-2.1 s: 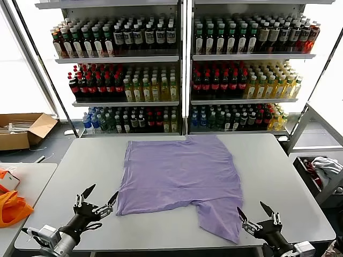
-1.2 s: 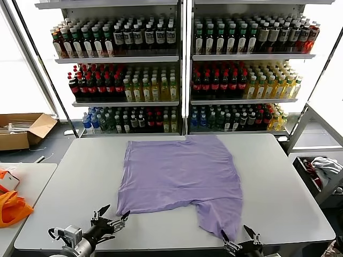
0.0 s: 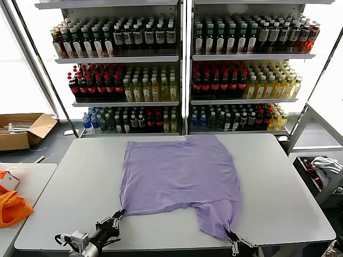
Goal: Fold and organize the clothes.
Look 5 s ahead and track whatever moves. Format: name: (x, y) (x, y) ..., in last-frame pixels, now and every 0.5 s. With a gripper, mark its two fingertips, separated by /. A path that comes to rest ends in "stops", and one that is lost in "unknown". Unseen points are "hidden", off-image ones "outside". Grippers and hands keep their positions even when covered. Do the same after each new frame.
purple T-shirt: (184, 181) (180, 189) (177, 187) (177, 179) (179, 175) (178, 175) (178, 175) (178, 175) (177, 175) (176, 183) (175, 193)
robot's left gripper: (124, 210)/(126, 210) (112, 213)/(113, 213) (111, 216)/(112, 216) (115, 192)/(116, 193) (120, 176)/(122, 176) (114, 172)/(126, 174) (111, 187)/(129, 189) (114, 190)/(128, 191) (120, 194)/(124, 194) (118, 199)/(119, 200) (114, 217)/(115, 217)
robot's right gripper: (227, 232)/(225, 233) (231, 243)/(230, 244) (233, 219)/(231, 220) (234, 185)/(233, 185) (226, 171)/(224, 171) (234, 167)/(221, 170) (250, 191)/(232, 194) (237, 202)/(231, 203) (231, 205)/(229, 206) (233, 209)/(232, 210) (238, 222)/(236, 222)

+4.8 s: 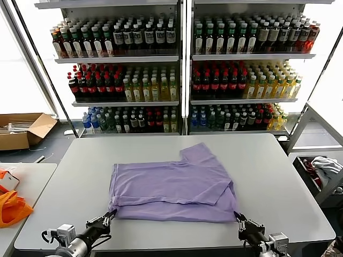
purple T-shirt: (175, 188) (174, 200) (174, 200) (174, 200) (174, 200) (174, 200) (174, 200) (173, 200) (173, 199) (174, 206) (174, 210)
robot's left gripper: (117, 209)/(118, 209) (105, 223)/(111, 224) (88, 208)/(107, 211) (102, 182)/(119, 187) (108, 169)/(124, 173) (109, 170)/(125, 173) (114, 175)/(122, 177) (116, 175)/(117, 176) (117, 170)/(118, 170) (116, 177)/(117, 178) (113, 197)/(114, 198)
robot's right gripper: (236, 217)/(235, 217) (245, 219)/(235, 222) (250, 185)/(230, 192) (223, 152)/(206, 158) (212, 147)/(197, 152) (205, 154)/(194, 157) (199, 159)/(196, 159) (197, 158)/(196, 158) (204, 154)/(202, 154) (219, 167)/(218, 167) (226, 199)/(225, 199)

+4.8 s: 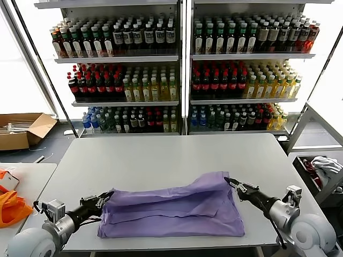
purple T-shirt: (174, 210) (174, 211) (174, 212) (174, 213) (174, 213) (172, 213) (152, 211) (108, 206) (119, 206) (132, 209) (135, 210)
robot's left gripper: (114, 190)/(115, 190) (107, 202)/(112, 204) (91, 197)/(109, 202) (92, 206)/(115, 204) (101, 212)/(115, 209) (109, 212)/(111, 212) (96, 199)/(97, 199) (49, 176)/(51, 176) (100, 171)/(102, 171) (148, 185)/(150, 185) (151, 187)/(160, 188)
robot's right gripper: (225, 185)/(224, 185) (233, 206)/(229, 207) (261, 187)/(243, 191) (273, 182)/(249, 188) (273, 181)/(249, 188) (275, 180)/(250, 187) (276, 178)/(251, 185) (275, 176)/(249, 183) (277, 174)/(251, 182) (277, 173)/(251, 181) (277, 169)/(251, 177)

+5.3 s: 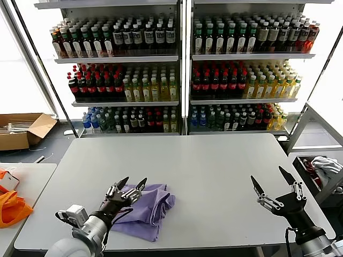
purple T-shirt: (137, 210) (137, 210) (137, 210) (136, 209) (119, 206) (81, 198) (70, 192) (103, 193) (137, 194) (147, 194) (147, 195)
robot's left gripper: (132, 178)/(149, 179) (104, 189)/(124, 191) (103, 197)/(123, 198) (109, 197)/(119, 198) (106, 192)/(108, 192) (54, 176)/(55, 176) (70, 172)/(72, 172) (149, 187)/(150, 187) (168, 178)/(176, 177) (138, 167)/(156, 166) (118, 164)/(136, 163)
robot's right gripper: (277, 169)/(250, 177) (276, 170)/(250, 179) (273, 171)/(247, 179) (274, 171)/(248, 180) (275, 173)/(249, 181) (272, 173)/(247, 181) (273, 176)/(248, 183) (265, 183)/(241, 190) (231, 196)/(210, 201) (186, 202)/(169, 203) (166, 198)/(158, 199)

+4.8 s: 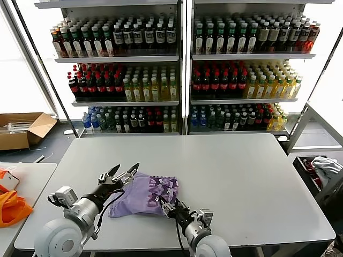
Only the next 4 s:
purple T-shirt: (145, 195) (151, 195) (180, 194) (189, 195) stops
robot's left gripper: (123, 165)/(141, 164) (112, 165)/(130, 163) (110, 166)/(128, 164) (110, 168)/(128, 166) (109, 170)/(128, 168) (103, 172)/(122, 169) (98, 171)/(118, 170) (86, 167)/(107, 166) (80, 166)/(102, 166)
robot's right gripper: (169, 200)/(157, 200) (171, 195)/(169, 195) (204, 191)/(202, 191) (232, 173)/(220, 177) (206, 165)/(186, 173) (187, 185)/(169, 194) (227, 156)/(205, 162) (288, 158)/(262, 159) (296, 165)/(270, 167)

